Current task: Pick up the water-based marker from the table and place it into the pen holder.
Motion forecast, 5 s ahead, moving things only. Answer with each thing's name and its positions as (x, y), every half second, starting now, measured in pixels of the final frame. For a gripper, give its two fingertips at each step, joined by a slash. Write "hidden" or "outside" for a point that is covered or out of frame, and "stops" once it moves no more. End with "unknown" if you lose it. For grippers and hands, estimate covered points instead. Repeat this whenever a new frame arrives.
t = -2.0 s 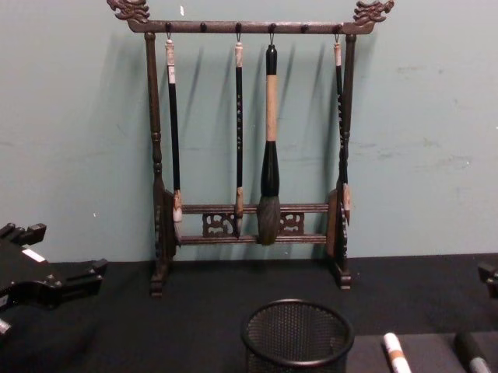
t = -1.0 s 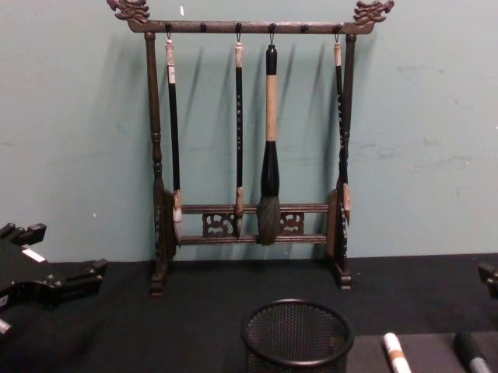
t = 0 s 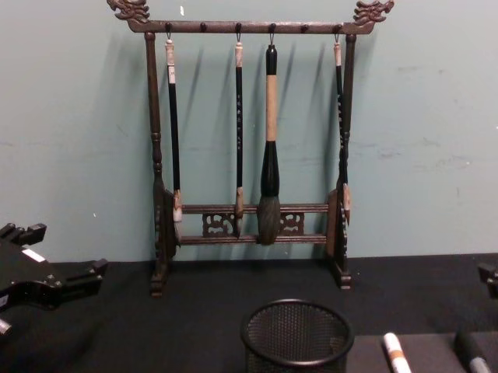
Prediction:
right gripper: (482, 271)/(496, 249) (475, 277)/(496, 255) (459, 314)/(496, 290) (445, 344)/(496, 319) (446, 362)/(496, 336) (446, 367)/(496, 343) (446, 371)/(496, 350) (444, 371)/(496, 350) (441, 371)/(496, 350) (442, 371)/(496, 350) (455, 366)/(485, 354)

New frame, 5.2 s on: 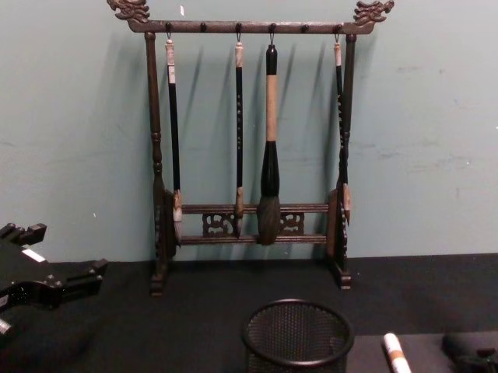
black and silver marker: (472, 363) (463, 309) (455, 256) (410, 240) (341, 248) (292, 260) (280, 274) (279, 287) (279, 307) (279, 328) (279, 332)
right gripper: (461, 364)/(481, 356) (445, 301)/(465, 291) (430, 237)/(448, 226) (383, 214)/(401, 202) (314, 218)/(332, 207) (264, 230)/(283, 218) (251, 246)/(270, 234) (249, 248)/(274, 235) (248, 242)/(287, 225) (248, 236)/(301, 216) (322, 243)/(378, 221)

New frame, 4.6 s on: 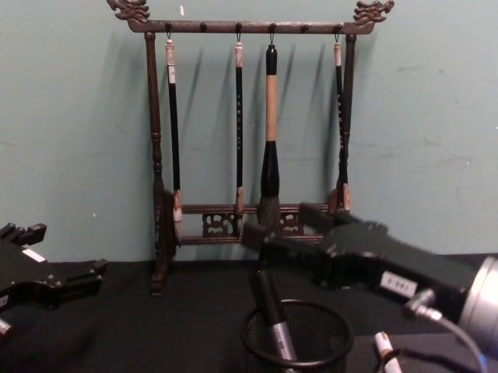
white marker with tan band: (391, 362) (391, 362) (391, 362) (391, 362) (391, 362) (391, 362) (391, 364) (395, 364) (401, 367) (404, 364) (392, 306)
right gripper: (247, 235)/(303, 214) (341, 245)/(396, 223) (374, 288)/(429, 264) (367, 344)/(422, 316) (360, 360)/(416, 332) (360, 370)/(416, 342) (360, 371)/(416, 347) (364, 371)/(410, 350) (373, 369)/(399, 354) (376, 362)/(391, 349) (363, 293)/(378, 281)

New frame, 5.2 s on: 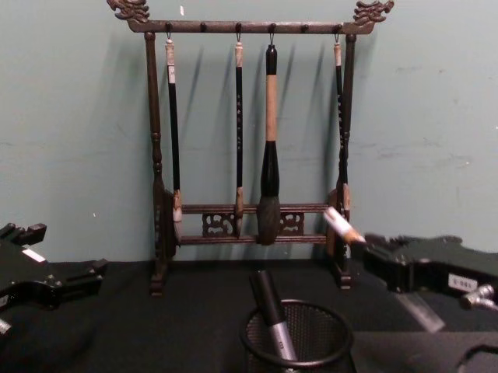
white marker with tan band: (384, 270) (327, 244) (298, 265) (285, 278) (284, 288) (283, 303) (283, 319) stops
right gripper: (355, 250)/(370, 239) (302, 218)/(318, 207) (273, 238)/(289, 227) (259, 251)/(276, 240) (264, 245)/(286, 235) (276, 218)/(314, 211) (289, 191)/(342, 187) (328, 216)/(385, 207) (374, 253)/(432, 238) (420, 291)/(479, 268) (420, 288)/(479, 266)

